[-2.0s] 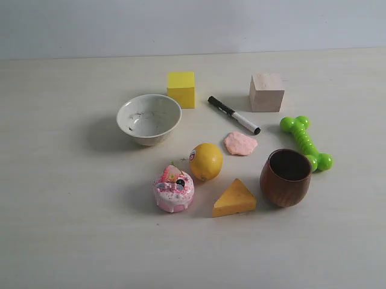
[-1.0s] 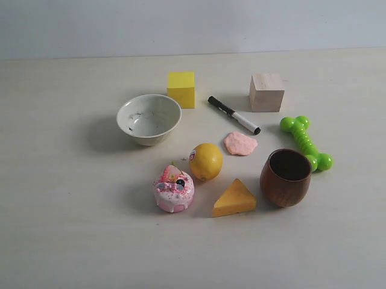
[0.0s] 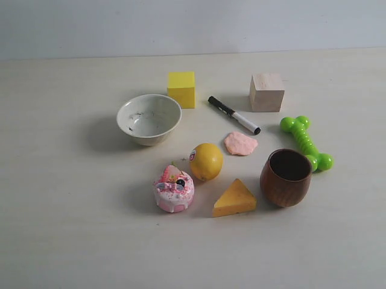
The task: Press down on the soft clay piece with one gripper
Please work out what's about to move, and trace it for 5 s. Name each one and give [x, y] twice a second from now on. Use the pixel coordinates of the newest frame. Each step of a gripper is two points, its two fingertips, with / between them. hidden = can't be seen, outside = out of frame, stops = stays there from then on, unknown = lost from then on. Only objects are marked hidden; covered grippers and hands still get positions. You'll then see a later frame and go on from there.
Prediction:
robot's right gripper: outside outside outside outside outside [263, 81]/[263, 81] [250, 121]/[250, 121] [241, 138]/[241, 138] [235, 136]/[235, 137] [240, 138]/[240, 138] [240, 145]/[241, 145]

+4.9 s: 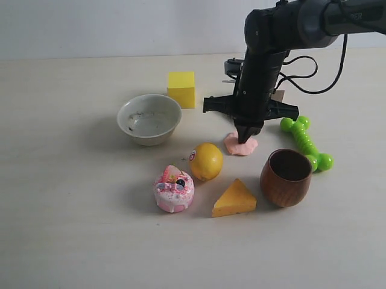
pink clay piece: [241, 143] [239, 144] [238, 144] [238, 143] [241, 142] [236, 138] [230, 141] stops
robot's right gripper: [241, 140]/[241, 140] [238, 155]/[239, 156] [237, 158]/[237, 158] [237, 151]/[238, 151] [241, 145]/[242, 145] [238, 142]/[238, 142] [220, 145]/[236, 147] [222, 146]/[234, 148] [232, 145]/[232, 145] [230, 121]/[230, 121] [245, 82]/[245, 82]

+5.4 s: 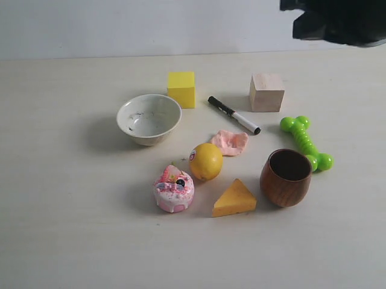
robot's right gripper: [298, 29]/[299, 29] outside outside outside outside outside outside outside stops

